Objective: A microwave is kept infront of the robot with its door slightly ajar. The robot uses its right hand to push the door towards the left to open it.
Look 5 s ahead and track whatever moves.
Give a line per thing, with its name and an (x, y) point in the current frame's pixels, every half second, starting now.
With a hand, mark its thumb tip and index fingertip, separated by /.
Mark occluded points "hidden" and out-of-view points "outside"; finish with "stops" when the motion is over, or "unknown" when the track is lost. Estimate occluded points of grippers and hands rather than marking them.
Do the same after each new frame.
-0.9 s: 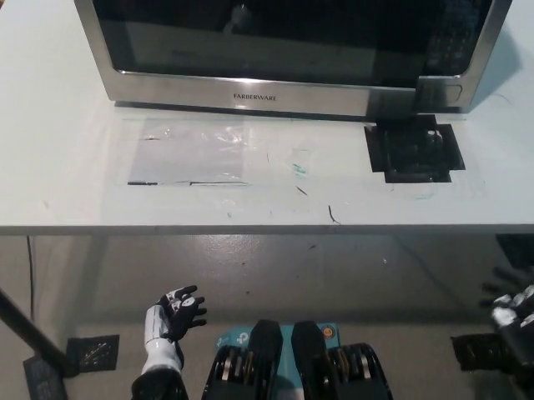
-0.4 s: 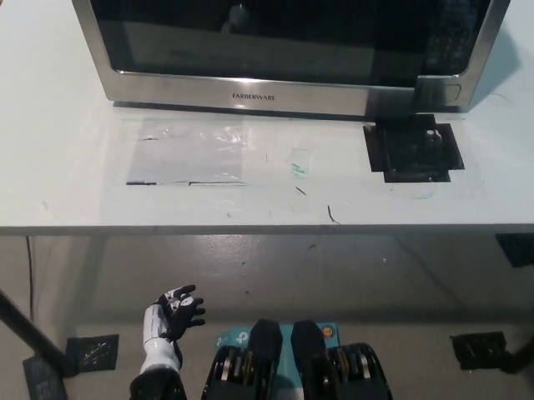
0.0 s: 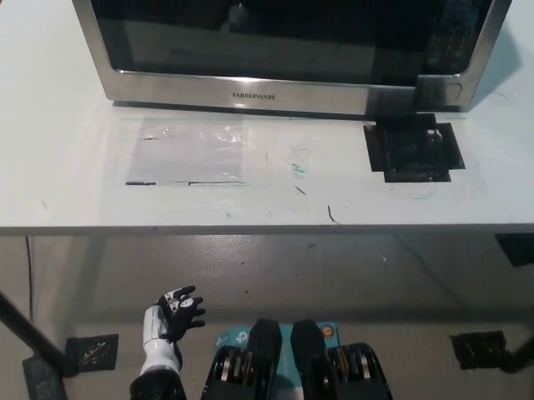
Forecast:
microwave door: (257, 50) (257, 50) (257, 50) (252, 51) (241, 56) (243, 77) (238, 103) (204, 128) (143, 153) (91, 170) (64, 179)
right robot hand: outside (506, 7)/(517, 0) (449, 26)/(462, 10) (429, 32)/(439, 15) (415, 55)/(425, 34) (399, 119)/(399, 103) (370, 193)/(359, 177) (308, 270)/(289, 271) (283, 307)/(262, 294) (361, 323)/(339, 323) (466, 327)/(450, 317)

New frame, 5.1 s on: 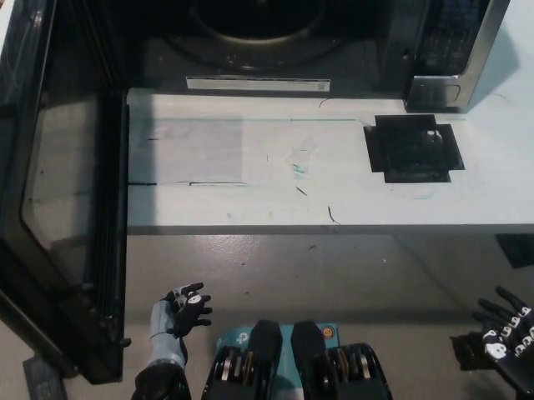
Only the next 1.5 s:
right robot hand: (487, 327)/(472, 314) (477, 325)/(463, 315) (475, 328)/(460, 323) (478, 329)/(461, 327)

